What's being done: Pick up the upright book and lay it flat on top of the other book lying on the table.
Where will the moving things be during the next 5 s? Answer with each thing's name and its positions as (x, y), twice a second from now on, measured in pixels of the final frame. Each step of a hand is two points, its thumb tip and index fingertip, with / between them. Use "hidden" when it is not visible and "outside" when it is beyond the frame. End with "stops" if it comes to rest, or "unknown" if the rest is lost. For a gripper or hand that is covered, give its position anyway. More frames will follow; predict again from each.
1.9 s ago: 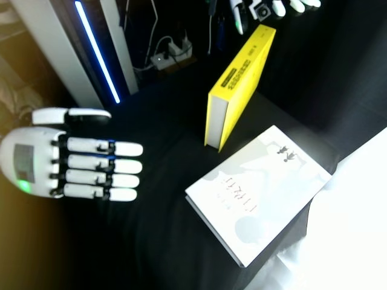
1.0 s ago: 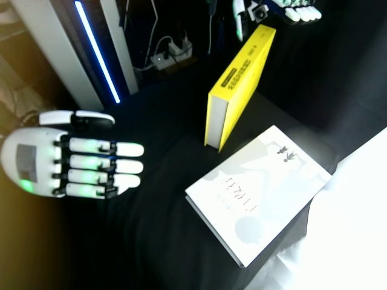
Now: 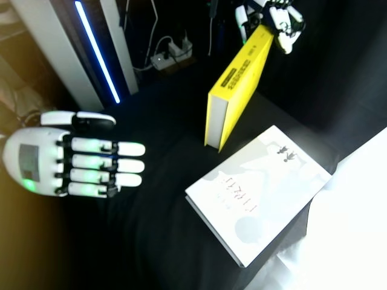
yellow book: (236, 88) (238, 89) (240, 90) (240, 90) (234, 90) (231, 89) (228, 88) (222, 88) (216, 90) (212, 91) (208, 89)
left robot hand: (114, 121)/(144, 149) (115, 124)/(144, 150) (115, 126)/(144, 152) (115, 128)/(144, 152) (115, 129)/(144, 152) (114, 134)/(142, 154) (126, 122)/(156, 136) (149, 100)/(181, 105) (167, 101)/(202, 104) (175, 109)/(207, 112) (173, 103)/(201, 104)
right robot hand: (246, 44)/(287, 51) (245, 45)/(277, 51) (243, 46)/(268, 51) (241, 47)/(264, 51) (237, 43)/(259, 49) (237, 36)/(261, 42) (236, 31)/(259, 36) (232, 26)/(253, 31) (225, 26)/(243, 31) (219, 27)/(235, 34) (217, 27)/(234, 34)

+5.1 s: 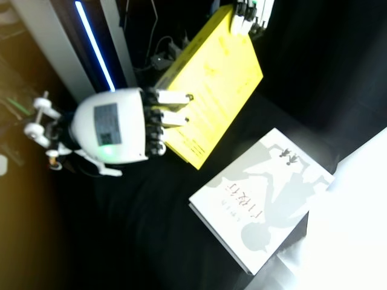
yellow book: (207, 88) (197, 89) (197, 88) (201, 89) (218, 96) (245, 134) (246, 148) (245, 150) (243, 151) (242, 152) (239, 150)
left robot hand: (172, 100)/(200, 101) (164, 97)/(190, 95) (163, 96)/(188, 94) (161, 96)/(186, 94) (172, 103)/(198, 97) (208, 142)/(235, 143) (215, 152)/(241, 153) (214, 153)/(239, 155) (211, 154)/(236, 158) (209, 156)/(233, 160) (207, 157)/(232, 165)
right robot hand: (216, 27)/(234, 33) (213, 25)/(264, 44) (216, 23)/(278, 11) (217, 27)/(277, 18) (216, 37)/(274, 23) (214, 54)/(266, 34) (216, 59)/(264, 37) stops

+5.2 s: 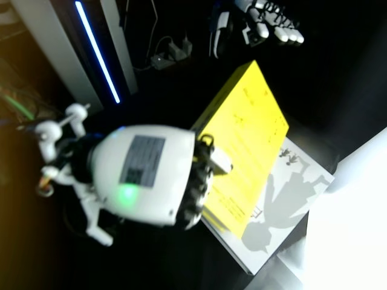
yellow book: (237, 149) (239, 163) (240, 173) (239, 163) (228, 163) (214, 163) stops
left robot hand: (207, 158)/(231, 167) (204, 179)/(231, 192) (203, 195)/(234, 212) (203, 188)/(251, 213) (177, 182)/(236, 217) (164, 172)/(223, 211) (153, 152)/(209, 180) (141, 142)/(191, 161) (132, 149)/(176, 173) (129, 153)/(172, 180) (128, 156)/(169, 186)
right robot hand: (216, 57)/(265, 36) (216, 57)/(265, 36) (215, 56)/(266, 35) (216, 56)/(266, 36) (219, 57)/(267, 36) (219, 57)/(268, 37) (221, 58)/(268, 39) (222, 59)/(268, 42) (222, 61)/(267, 46) (221, 64)/(265, 52) (221, 67)/(261, 59)

